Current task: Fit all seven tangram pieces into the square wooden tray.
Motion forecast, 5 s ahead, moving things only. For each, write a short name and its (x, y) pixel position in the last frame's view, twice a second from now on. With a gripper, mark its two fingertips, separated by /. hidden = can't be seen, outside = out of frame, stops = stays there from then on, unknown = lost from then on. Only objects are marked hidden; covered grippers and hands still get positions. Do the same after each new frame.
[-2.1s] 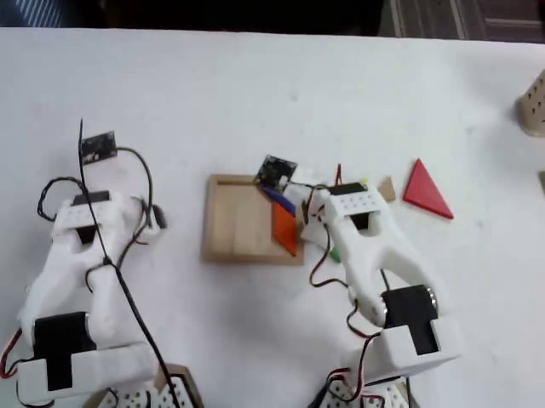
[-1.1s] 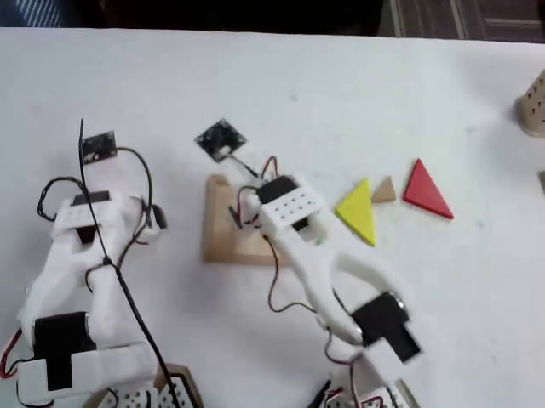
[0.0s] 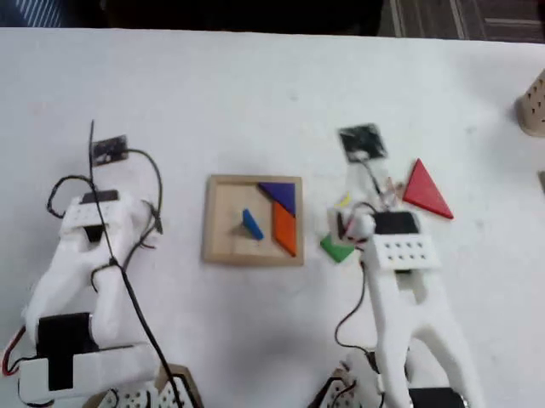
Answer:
small blue triangle: (252, 224) (252, 224) hidden hidden hidden (260, 221) (262, 218) (263, 218) (268, 226) stops
left gripper: (143, 240)/(150, 239) (213, 255)/(220, 257) (246, 246)/(252, 249) (255, 235)/(261, 238) (257, 232)/(263, 234) (255, 224)/(261, 226) (262, 218)/(268, 219) (258, 219)/(264, 221) (264, 221)/(270, 224) (263, 231)/(269, 234) (260, 245)/(265, 248)
right gripper: (358, 236)/(373, 232) (396, 254)/(411, 253) (402, 255)/(417, 254) stops

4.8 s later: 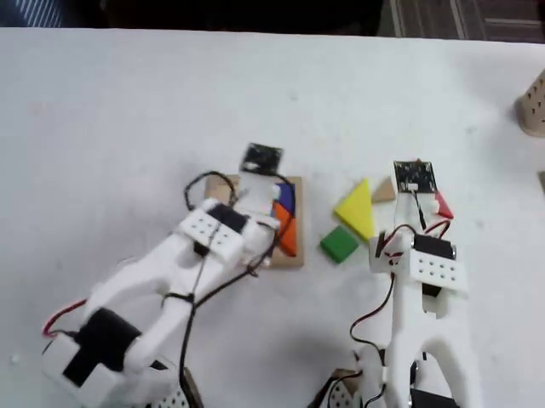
left gripper: (257, 248)/(263, 251) (263, 241)/(269, 244) (267, 236)/(272, 239) (256, 242)/(262, 245) (196, 234)/(203, 235) (193, 231)/(200, 232) stops
right gripper: (399, 256)/(415, 255) (399, 256)/(415, 255) (399, 256)/(415, 255) (399, 256)/(415, 255) (370, 258)/(386, 255) (336, 249)/(359, 239) (331, 248)/(354, 233) (327, 250)/(352, 233) (327, 251)/(352, 233) (326, 255)/(352, 236) (324, 257)/(347, 239)

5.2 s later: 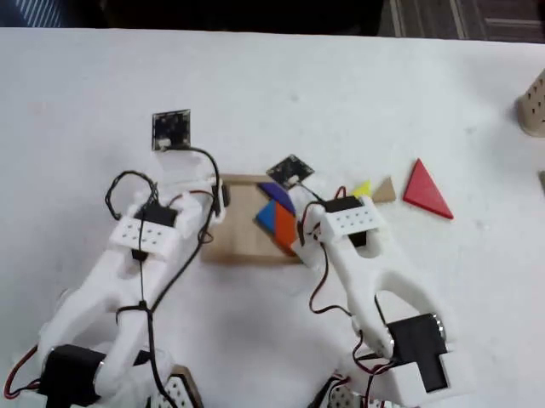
green square: hidden (327, 240) hidden hidden hidden (239, 217) (237, 217) (237, 217) hidden hidden (239, 214)
left gripper: (192, 229)/(199, 229) (192, 229)/(199, 229) (171, 223)/(178, 223) (151, 219)/(158, 217) (143, 218)/(150, 217) (148, 221)/(155, 219) (172, 233)/(178, 233) (218, 259)/(224, 262) (237, 252)/(243, 255) (239, 237)/(245, 239) (243, 246)/(249, 249)
right gripper: (322, 257)/(344, 239) (317, 247)/(338, 232) (309, 241)/(331, 227) (289, 234)/(312, 220) (232, 227)/(253, 211) (242, 224)/(266, 210) (313, 227)/(338, 216) (347, 231)/(373, 221) (353, 231)/(378, 223) stops

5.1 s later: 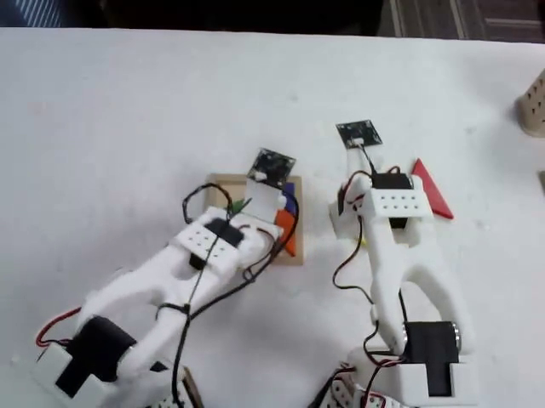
left gripper: (244, 249)/(250, 252) (241, 229)/(247, 232) (230, 226)/(236, 228) (224, 221)/(230, 223) (235, 220)/(241, 222) (243, 222)/(249, 224) (251, 224)/(257, 227) (254, 234)/(260, 236) (254, 243)/(260, 246) (258, 236)/(263, 238) (259, 233)/(265, 235)

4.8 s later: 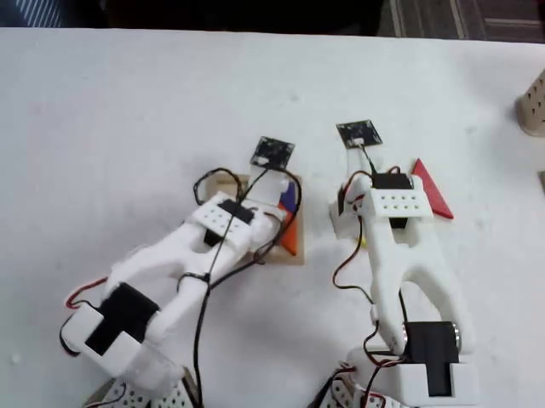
left gripper: (258, 232)/(264, 235) (261, 234)/(267, 236) (257, 223)/(263, 225) (253, 212)/(259, 214) (250, 203)/(256, 205) (251, 203)/(257, 205) (250, 221)/(256, 223) (259, 224)/(265, 225) (260, 222)/(266, 224) (264, 238)/(270, 241) (262, 235)/(268, 237)

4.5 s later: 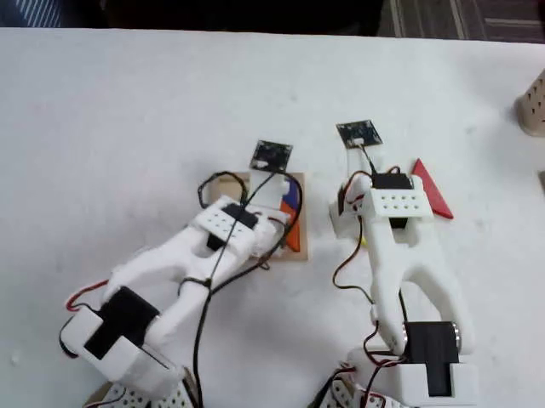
small blue triangle: hidden hidden hidden (272, 210) (272, 210) (272, 222) (272, 224) hidden hidden hidden hidden
left gripper: (264, 238)/(270, 241) (262, 235)/(268, 237) (259, 232)/(265, 234) (257, 229)/(263, 231) (253, 203)/(259, 205) (260, 204)/(266, 206) (258, 219)/(264, 220) (265, 230)/(271, 232) (271, 237)/(277, 239) stops

